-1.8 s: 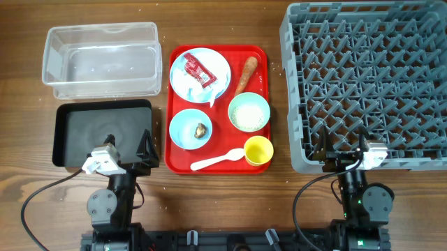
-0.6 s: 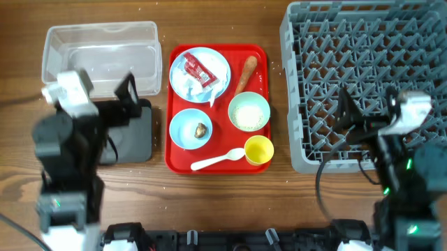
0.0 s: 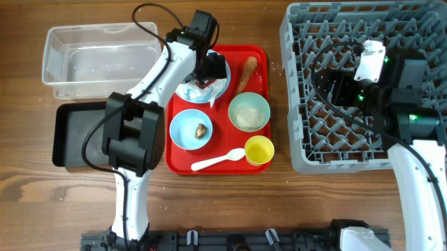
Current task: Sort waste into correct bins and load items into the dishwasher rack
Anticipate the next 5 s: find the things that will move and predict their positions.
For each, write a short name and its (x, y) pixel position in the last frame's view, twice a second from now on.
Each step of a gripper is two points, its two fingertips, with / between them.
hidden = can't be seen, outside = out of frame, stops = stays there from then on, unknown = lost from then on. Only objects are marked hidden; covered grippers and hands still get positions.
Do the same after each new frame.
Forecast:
red wrapper: (200, 71) hidden hidden (120, 47) stops
crumpled white napkin: (201, 82) (202, 84) (147, 31) (117, 70) stops
light blue bowl: (191, 129) (191, 129) (191, 129) (191, 129) (191, 129) (191, 129) (166, 120) (126, 114) (137, 112) (161, 111) (181, 110)
brown food scrap: (200, 130) (200, 130) (200, 130) (200, 130) hidden hidden (154, 121) hidden hidden hidden hidden
robot's left gripper: (192, 77)/(221, 74) (204, 78)/(204, 78) (137, 16)/(137, 16) (102, 43)/(133, 31) (173, 101)/(199, 97) (210, 130)/(217, 130) (203, 120)/(203, 120) (119, 98)/(119, 98) (100, 100)/(100, 100) (108, 76)/(108, 76) (204, 117)/(204, 117)
robot's right gripper: (315, 76)/(349, 78) (314, 79)/(348, 82) (314, 80)/(348, 83) (313, 81)/(347, 84) (313, 82)/(347, 85) (313, 86)/(346, 90) stops

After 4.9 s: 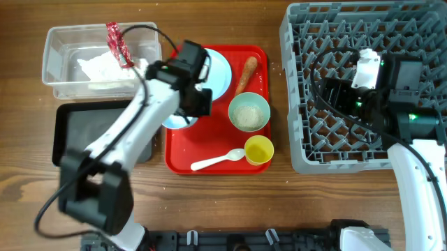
light blue bowl: (180, 109) (184, 114) (189, 118) stops
mint green bowl: (249, 112) (249, 112) (249, 112) (249, 112) (244, 105) (190, 85) (113, 122) (103, 117) (104, 115) (114, 118) (129, 133)
white rice: (247, 116) (247, 116) (247, 116) (247, 116) hidden (189, 92) (109, 126) (96, 141) (96, 141) (97, 140) (98, 137)
robot's left gripper: (199, 109)/(199, 109) (202, 113)/(222, 116) (251, 103)/(268, 116) (262, 110)/(270, 117) (260, 116)/(260, 116) (213, 85)/(213, 85) (135, 108)/(135, 108) (104, 108)/(104, 108) (99, 103)/(99, 102) (99, 103)/(99, 102) (102, 95)/(105, 86)

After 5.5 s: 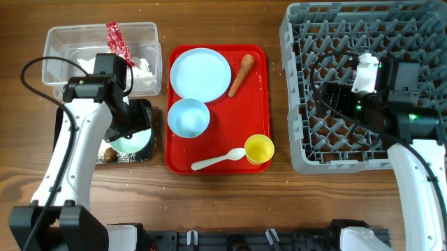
mint green bowl: (130, 133) (130, 133) (123, 125) (115, 115) (93, 103) (74, 92) (145, 57) (206, 91) (241, 111) stops
orange carrot: (241, 75) (241, 75) (241, 75) (241, 75) (241, 75) (241, 75) (241, 75) hidden hidden (238, 73) (221, 60)
robot's left gripper: (122, 133)/(144, 126) (137, 121)/(148, 113) (139, 118)/(140, 117) (128, 97)/(129, 97) (89, 94)/(89, 94) (60, 85)/(60, 85) (145, 54)/(145, 54) (248, 108)/(249, 108) (213, 75)/(241, 79) (237, 66)/(258, 78) (245, 73)/(247, 74)

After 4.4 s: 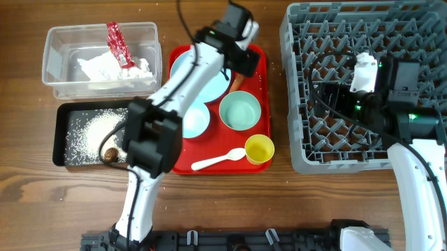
mint green bowl: (240, 111) (240, 111) (240, 112) (240, 112) (240, 112) (240, 112) (240, 112) (244, 99) (253, 69) (328, 10) (323, 22)
orange carrot: (241, 75) (225, 63) (187, 68) (94, 130) (111, 143) (113, 125) (108, 126) (109, 126) (115, 124) stops
robot's left gripper: (232, 57)/(255, 67) (243, 73)/(248, 76) (179, 34)/(185, 34) (70, 124)/(75, 119) (99, 148)/(103, 138) (109, 84)/(131, 69) (195, 92)/(222, 92) (144, 101)/(172, 89) (121, 105)/(151, 87) (108, 104)/(139, 85) (107, 103)/(139, 84)
robot's right gripper: (311, 94)/(345, 96) (311, 95)/(345, 98) (312, 90)/(346, 93) (312, 89)/(346, 91) (311, 94)/(345, 96) (309, 89)/(341, 91) (283, 82)/(311, 79) (252, 101)/(268, 100) (277, 64)/(277, 64) (337, 9)/(338, 9) (321, 30)/(334, 23)

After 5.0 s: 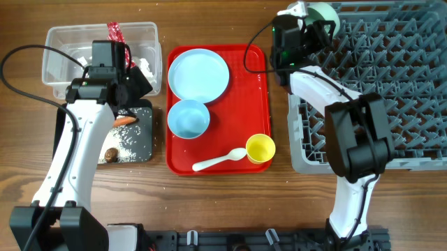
light blue bowl: (189, 119) (189, 119) (189, 119) (248, 103) (307, 86) (350, 77) (328, 103) (320, 118) stops
mint green bowl: (323, 22) (314, 35) (305, 47) (305, 47) (305, 47) (305, 47) (304, 50) stops
robot's right gripper: (321, 30)/(334, 23) (275, 21)/(303, 8) (201, 119)/(222, 118) (208, 126)/(212, 127) (327, 73)/(328, 73) (351, 73)/(351, 73) (332, 90)/(336, 85) (260, 100)/(292, 80) (256, 133)/(273, 128) (266, 144)/(267, 144) (262, 146)/(271, 143)

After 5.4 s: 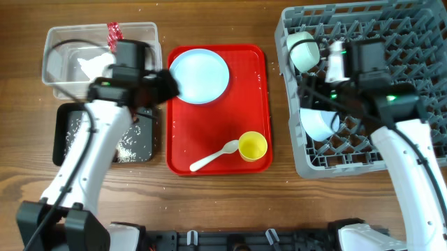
yellow cup: (253, 146) (249, 119) (244, 92) (252, 76) (296, 76) (375, 126) (363, 135) stops
light blue plate: (198, 76) (198, 76) (198, 76) (198, 76) (198, 76) (198, 76) (198, 76) (198, 76) (220, 65) (310, 36) (344, 59)
robot's left gripper: (155, 94)/(176, 85) (239, 140)/(244, 141) (205, 63)/(205, 63) (236, 77)/(236, 77) (207, 67)/(227, 65) (172, 81)/(202, 73) (170, 81)/(201, 73) (119, 102)/(146, 78) stops
robot's right gripper: (300, 90)/(327, 92) (316, 90)/(343, 96) (276, 75)/(296, 66) (248, 91)/(249, 72) (295, 76)/(308, 72) (373, 122)/(394, 136) (360, 106)/(388, 122) (218, 62)/(240, 67) (226, 83)/(226, 83) (395, 33)/(396, 33) (361, 42)/(397, 32)

